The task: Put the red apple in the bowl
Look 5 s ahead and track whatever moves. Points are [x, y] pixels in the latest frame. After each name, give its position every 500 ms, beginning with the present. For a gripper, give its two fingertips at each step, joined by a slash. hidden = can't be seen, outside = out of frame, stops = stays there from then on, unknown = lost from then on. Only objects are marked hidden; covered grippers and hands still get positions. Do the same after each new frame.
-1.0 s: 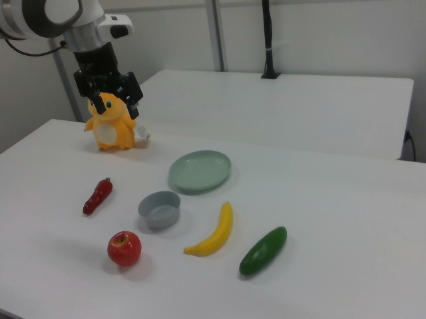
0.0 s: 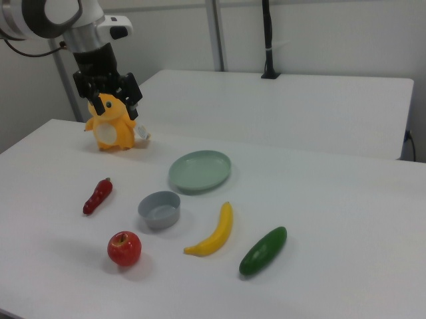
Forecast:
red apple: [124, 249] [124, 249] [124, 249] [124, 249] [124, 249] [124, 249] [124, 247] [124, 237] [124, 226] [124, 207] [121, 164]
gripper: [134, 118]/[104, 114] [130, 125]/[100, 120] [106, 175]/[72, 169] [106, 218]/[71, 212] [122, 242]/[88, 237] [138, 244]/[108, 239] [139, 250]/[109, 245] [137, 251]/[112, 247] [137, 246]/[113, 242] [135, 205]/[110, 201] [130, 153]/[104, 149]

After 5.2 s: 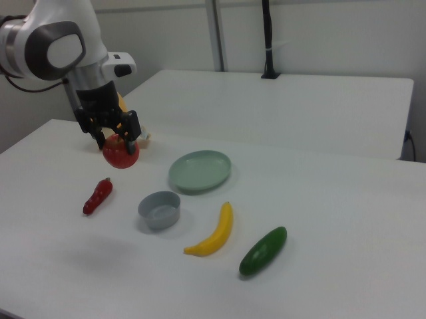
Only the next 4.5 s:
red apple: [120, 151] [133, 165] [146, 179] [158, 193] [157, 202] [156, 205] stops
gripper: [132, 152]/[106, 148] [150, 162]/[125, 158] [164, 178]/[141, 174] [168, 196]/[146, 191] [168, 207]/[146, 202] [168, 208]/[145, 204] [170, 207]/[143, 201] [162, 175]/[134, 169] [139, 129]/[115, 119] [121, 119]/[96, 108]

